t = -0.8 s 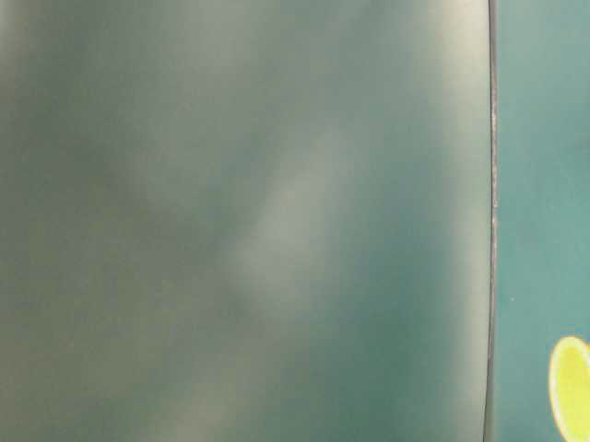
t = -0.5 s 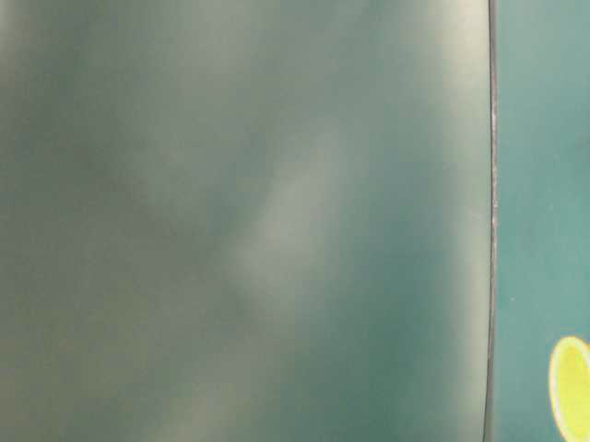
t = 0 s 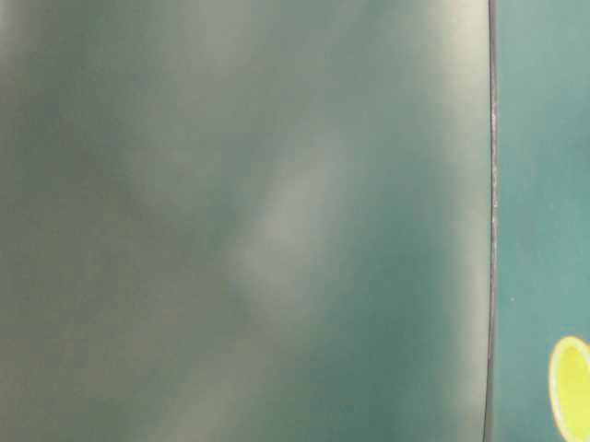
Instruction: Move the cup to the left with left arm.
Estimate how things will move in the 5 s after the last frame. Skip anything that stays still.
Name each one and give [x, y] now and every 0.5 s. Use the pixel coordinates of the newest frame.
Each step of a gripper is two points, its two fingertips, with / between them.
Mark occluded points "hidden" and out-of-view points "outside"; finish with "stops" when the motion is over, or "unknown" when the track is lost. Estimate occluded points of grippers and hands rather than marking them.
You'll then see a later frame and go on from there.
yellow cup: [573, 390] [573, 390] [573, 390] [573, 390] [573, 390] [571, 388] [565, 393] [557, 422] hidden hidden hidden
black gripper: outside outside outside outside [580, 385]/[588, 438] [582, 367]/[588, 425] [578, 376]/[588, 428] [567, 414]/[588, 440] outside outside outside

